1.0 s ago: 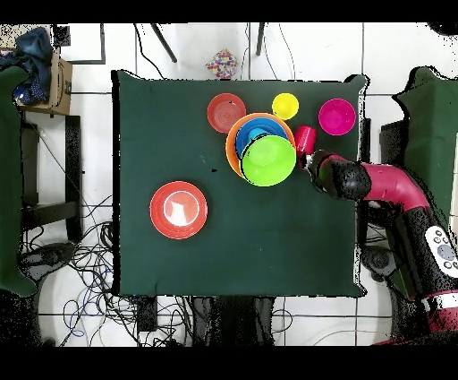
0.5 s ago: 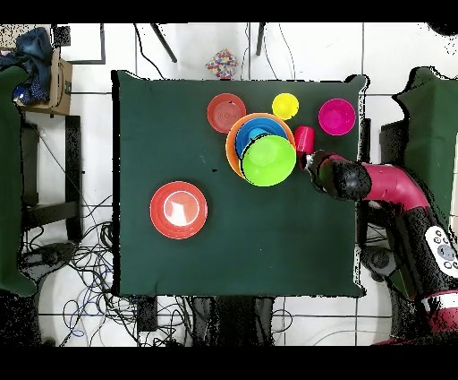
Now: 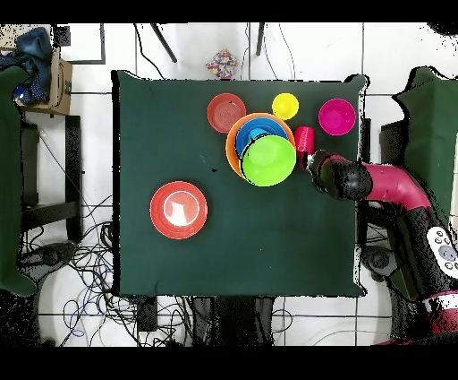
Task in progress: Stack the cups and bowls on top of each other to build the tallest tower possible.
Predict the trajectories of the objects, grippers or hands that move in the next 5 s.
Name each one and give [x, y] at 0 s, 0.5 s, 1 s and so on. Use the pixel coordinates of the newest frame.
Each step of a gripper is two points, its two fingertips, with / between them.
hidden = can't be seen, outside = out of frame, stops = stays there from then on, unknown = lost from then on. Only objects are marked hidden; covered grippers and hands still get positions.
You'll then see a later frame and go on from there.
red plastic cup: [305, 141] [307, 143] [313, 152] [309, 155] [305, 155] [303, 153] [298, 146] [289, 142] [274, 142] [268, 155] [270, 170]
gripper: [311, 152]/[311, 152] [317, 157]/[317, 157] [320, 163]/[320, 163] [315, 167]/[315, 167] [312, 166]/[312, 166] [312, 163]/[312, 163] [307, 156]/[307, 156] [295, 152]/[295, 152] [282, 155]/[282, 155] [273, 162]/[278, 161] [268, 163]/[282, 160]

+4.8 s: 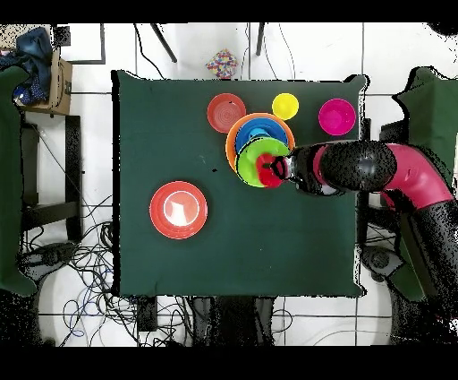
gripper: [270, 163]/[281, 161] [268, 163]/[281, 160] [266, 163]/[279, 160] [271, 155]/[284, 152] [280, 133]/[294, 132] [291, 115]/[305, 115] [298, 105]/[312, 106] [298, 110]/[311, 111] [297, 117]/[310, 119] stops

